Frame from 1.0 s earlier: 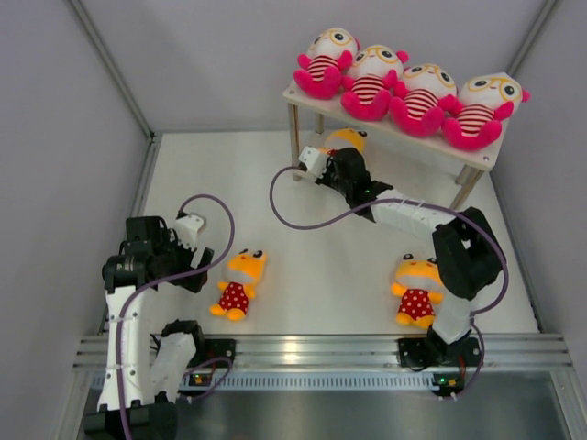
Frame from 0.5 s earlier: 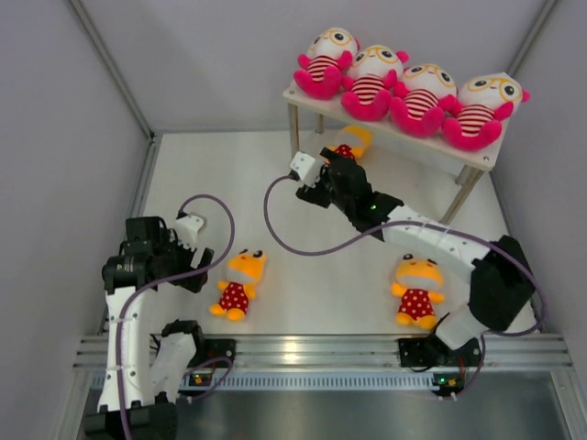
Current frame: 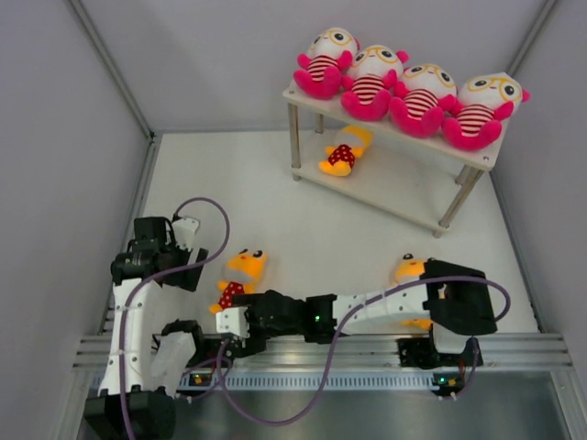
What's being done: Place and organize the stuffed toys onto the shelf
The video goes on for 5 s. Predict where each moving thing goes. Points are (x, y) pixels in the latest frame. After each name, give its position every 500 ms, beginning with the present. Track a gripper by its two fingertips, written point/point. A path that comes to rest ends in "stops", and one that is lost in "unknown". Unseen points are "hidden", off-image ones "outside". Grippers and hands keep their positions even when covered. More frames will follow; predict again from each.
yellow plush toy in red dotted dress: (239, 283) (239, 283) (247, 280) (285, 253) (367, 192) (372, 178) (377, 168) stops
yellow plush toy in red dotted dress: (417, 291) (417, 291) (417, 291) (417, 291) (417, 291) (417, 291) (417, 291) (417, 291) (417, 291) (409, 285) (394, 273)
robot's left gripper: (163, 271)/(195, 282) (142, 276)/(177, 281) (140, 273)/(176, 278) (143, 271)/(178, 276) (144, 268)/(179, 272) (144, 268)/(180, 273) (145, 268)/(180, 273) (147, 267)/(182, 273) (154, 263)/(189, 271) (160, 260)/(193, 270) (161, 259)/(195, 270)
robot's right gripper: (236, 338)/(234, 306) (230, 337)/(230, 307) (236, 312)/(237, 308) (289, 236)/(289, 235) (355, 200)/(355, 199) (363, 188)/(363, 187) (365, 192)/(369, 173) (358, 191)/(374, 161) (373, 231)/(394, 228) (402, 288)/(431, 295) (391, 278)/(392, 278)

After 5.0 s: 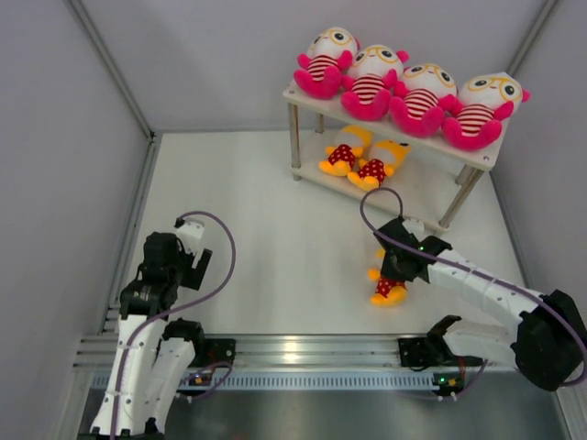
yellow plush toy in red dotted dress: (393, 272) (360, 251) (340, 237) (341, 237) (341, 236) (359, 228) (401, 207) (419, 189) (421, 180) stops
robot's right gripper: (388, 274)/(389, 275) (338, 238)/(351, 242) (327, 243)/(348, 225) (351, 282)/(356, 253) (349, 272)/(351, 254) (357, 242)/(357, 240) (408, 216)/(408, 215) (422, 200)/(422, 199) (416, 206)/(426, 184) (378, 240)/(396, 207) (384, 254)/(417, 252)

